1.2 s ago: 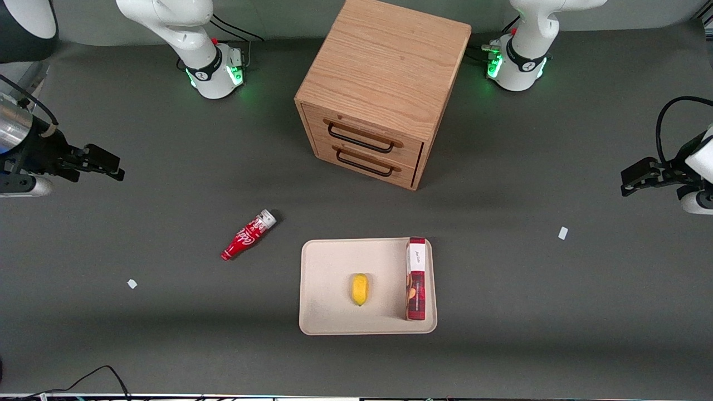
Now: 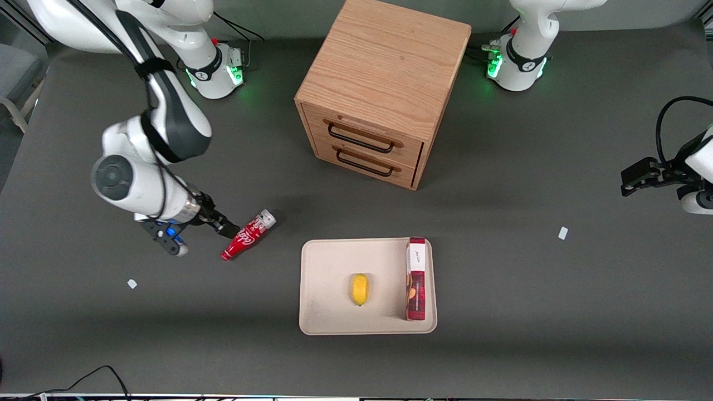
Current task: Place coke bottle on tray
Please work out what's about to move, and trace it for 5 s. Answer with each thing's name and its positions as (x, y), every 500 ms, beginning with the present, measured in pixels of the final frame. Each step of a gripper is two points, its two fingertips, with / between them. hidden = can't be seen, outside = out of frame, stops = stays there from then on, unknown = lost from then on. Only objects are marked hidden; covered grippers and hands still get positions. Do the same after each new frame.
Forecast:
red coke bottle: (250, 234) (250, 234) (248, 233) (247, 232) (258, 247) (269, 262) (296, 278) (315, 286) (319, 286) (326, 286) (338, 286)
gripper: (214, 209)/(236, 230) (238, 211)/(256, 231) (245, 215)/(262, 235) (249, 222)/(259, 234) (244, 237)/(255, 249) (258, 249)/(276, 256) (290, 274)/(309, 274) (308, 278)/(325, 277) (308, 279)/(328, 278) (302, 281)/(332, 281) (243, 287)/(277, 291)

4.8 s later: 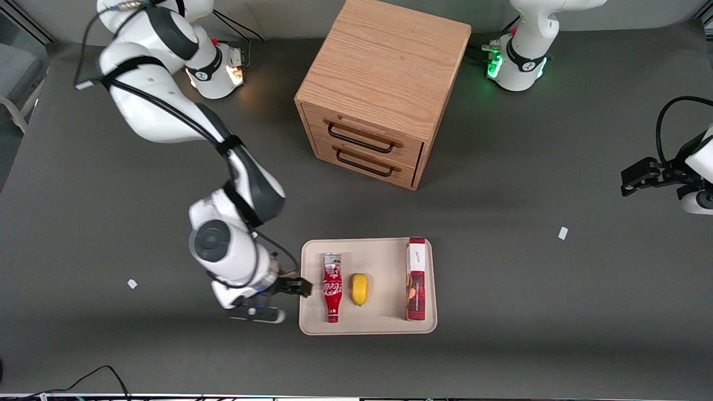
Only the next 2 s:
gripper: (276, 291)/(308, 294) (206, 265)/(241, 269) (139, 204)/(176, 208) (100, 171)/(138, 175) (91, 164)/(131, 168)

